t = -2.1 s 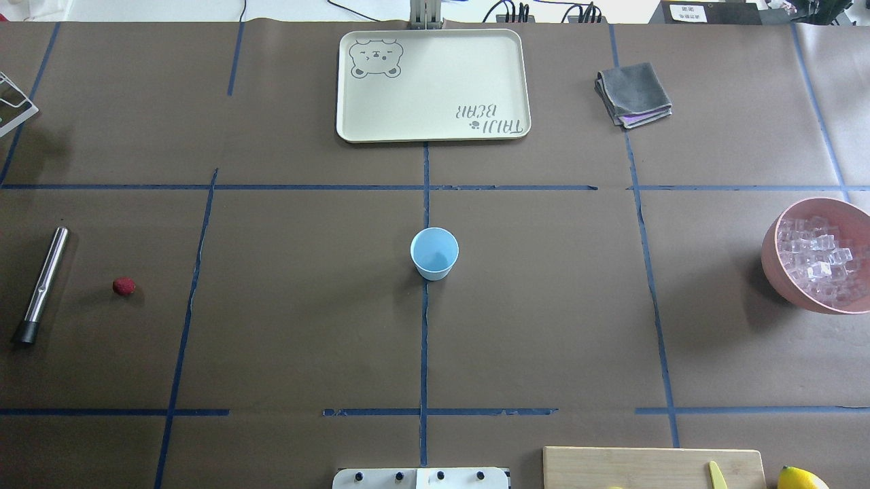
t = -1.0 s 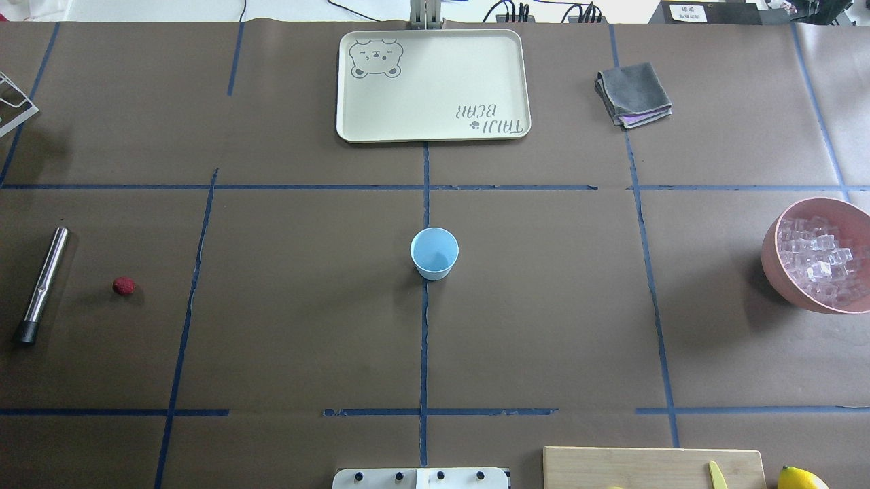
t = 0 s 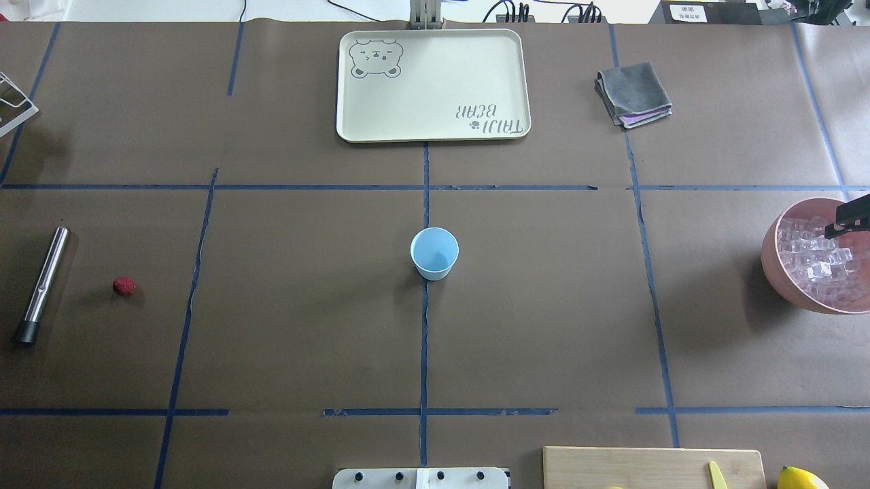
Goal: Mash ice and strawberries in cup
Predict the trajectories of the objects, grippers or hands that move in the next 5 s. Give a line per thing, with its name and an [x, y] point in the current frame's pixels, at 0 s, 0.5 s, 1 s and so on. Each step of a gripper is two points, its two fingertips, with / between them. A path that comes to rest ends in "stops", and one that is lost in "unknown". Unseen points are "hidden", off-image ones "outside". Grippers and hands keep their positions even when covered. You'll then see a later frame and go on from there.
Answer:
clear ice cube: [818, 270] [818, 270] [818, 270] [818, 270] [813, 263] [807, 255] [701, 218] [512, 237] [455, 249] [433, 255] [431, 258]
robot's right gripper: [829, 234]/outside [803, 253]/[850, 270] [798, 260]/[843, 275] [801, 261]/[842, 275] [810, 267]/[825, 272] [799, 249]/[811, 253] [699, 207]/[711, 212] [507, 229]/[519, 235] [437, 244]/[448, 250] [428, 243]/[450, 254] [433, 229]/[466, 246]

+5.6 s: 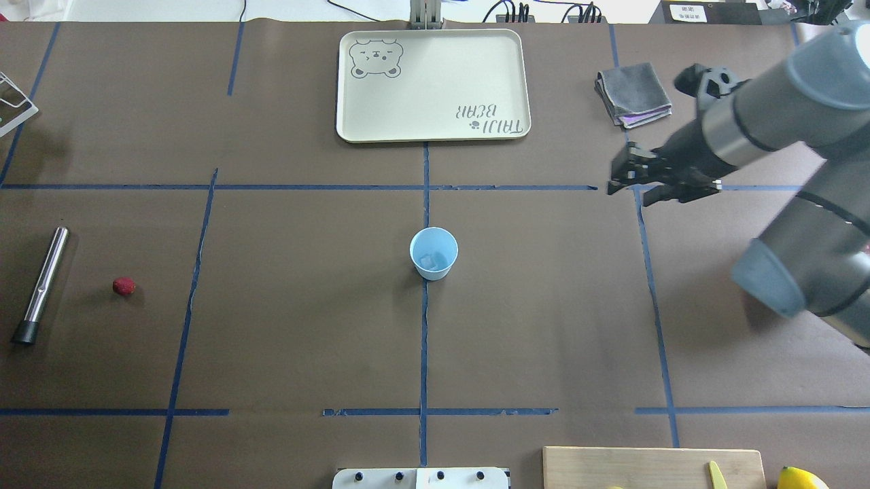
clear ice cube: hidden [826, 264] [826, 264] [826, 264] [826, 264] [826, 260] [826, 255] [826, 251] [701, 238] [539, 243] [460, 258]
robot's right gripper: [605, 191]/[637, 201] [777, 242]/[812, 234] [822, 264]/[862, 246] [821, 263]/[858, 244] [824, 264]/[862, 246] [824, 263]/[857, 248] [830, 257]/[840, 252] [831, 256]/[842, 251] [724, 220]/[738, 219] [530, 236]/[544, 240] [446, 255]/[459, 259]

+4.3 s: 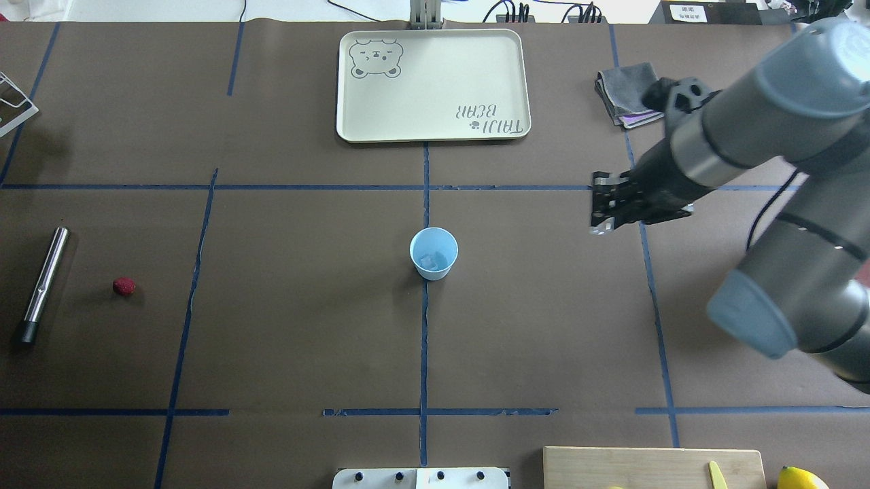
clear ice cube: [600, 228] [483, 254] [441, 260] stops
robot's right gripper: [597, 222]/[610, 225] [461, 252]/[474, 257] [436, 254]/[448, 258] [432, 250]/[444, 254] [424, 245]/[454, 255] [423, 234]/[475, 250] [488, 217]/[540, 230] [645, 207]/[699, 212] [774, 221]/[831, 218] [806, 234]/[864, 232] [807, 238]/[859, 236]

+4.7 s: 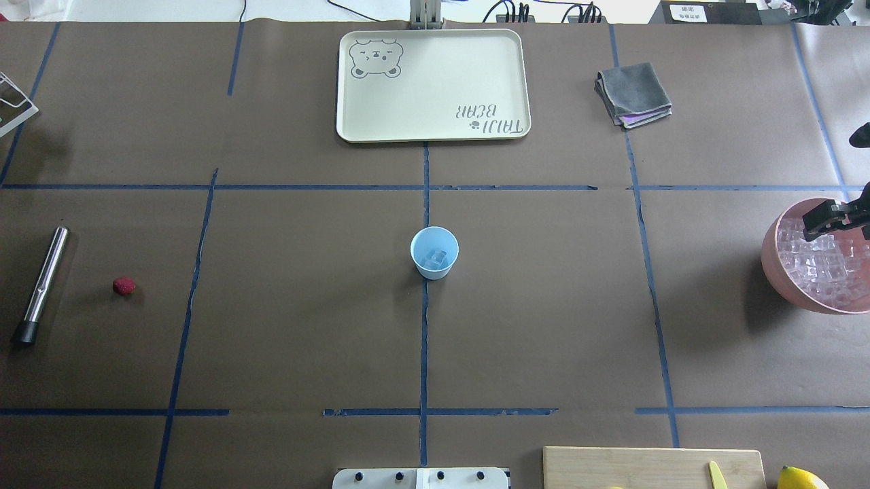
clear ice cube: [805, 244] [805, 244] [805, 244] [785, 234] [745, 214] [705, 193] [613, 198] [494, 232] [441, 247] [431, 248] [431, 250]
robot's right gripper: [807, 236]/[864, 235] [804, 237]/[853, 235] [795, 239]/[840, 238] [798, 244]/[832, 244] [802, 243]/[814, 243] [755, 203]/[768, 205] [597, 186]/[609, 192] [471, 229]/[482, 235] [435, 239]/[446, 245] [427, 237]/[442, 246] [419, 231]/[451, 248]

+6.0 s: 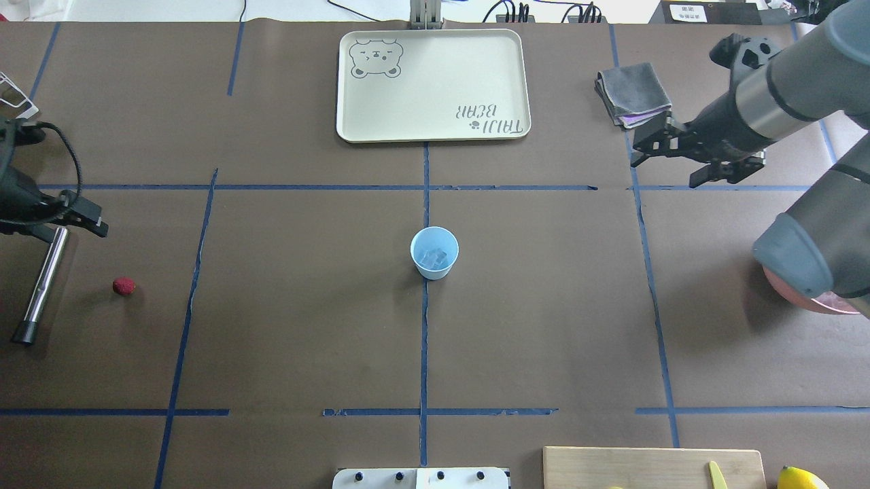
red strawberry: [124, 287] [124, 287] [124, 287] [124, 287] hidden hidden [292, 245] [345, 246] [397, 248] [431, 250] [436, 255]
robot's left gripper: [55, 239]/[104, 234] [100, 279]/[151, 276] [103, 287]/[153, 284] [103, 289]/[151, 286] [125, 287]/[144, 286] [187, 257]/[204, 255] [316, 253]/[332, 247] [390, 255]/[407, 248] [419, 253]/[436, 246] [423, 253]/[440, 246] [410, 248]/[447, 233]
robot's right gripper: [634, 163]/[687, 182] [676, 165]/[730, 179] [676, 164]/[730, 178] [677, 164]/[731, 178] [676, 164]/[730, 178] [677, 164]/[731, 178] [681, 167]/[735, 181] stops

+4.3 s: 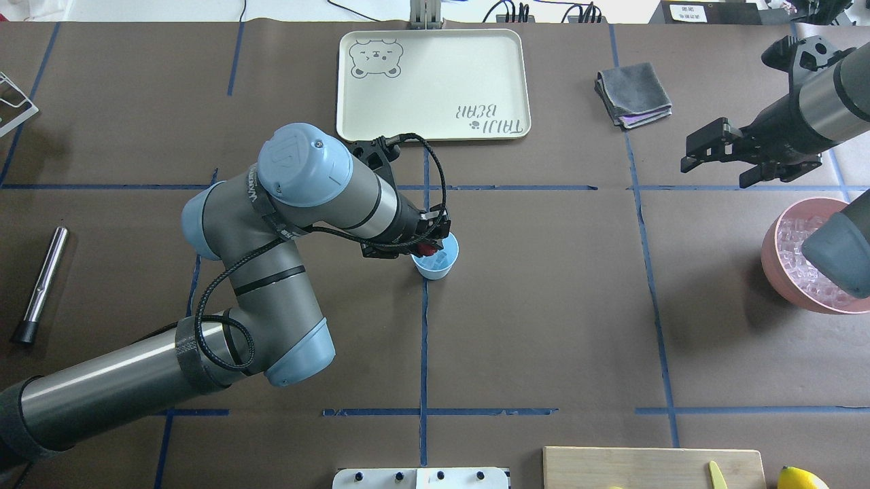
steel muddler with black tip: [43, 285] [43, 285] [43, 285] [43, 285] [43, 285] [43, 285] [43, 285] [43, 285] [54, 279] [77, 265] [99, 252]
robot's left gripper: [423, 253]/[440, 246] [415, 251]/[445, 239] [386, 233]/[427, 216] [244, 210]/[284, 201] [78, 223]/[117, 226] [29, 245]/[70, 247] [21, 255]/[62, 255] [28, 256]/[70, 257] [36, 260]/[74, 262] [41, 261]/[72, 263] [66, 255]/[80, 256]
robot's right gripper: [683, 168]/[737, 182] [685, 170]/[739, 184] [701, 169]/[756, 181] [772, 154]/[827, 162] [804, 151]/[860, 155] stops

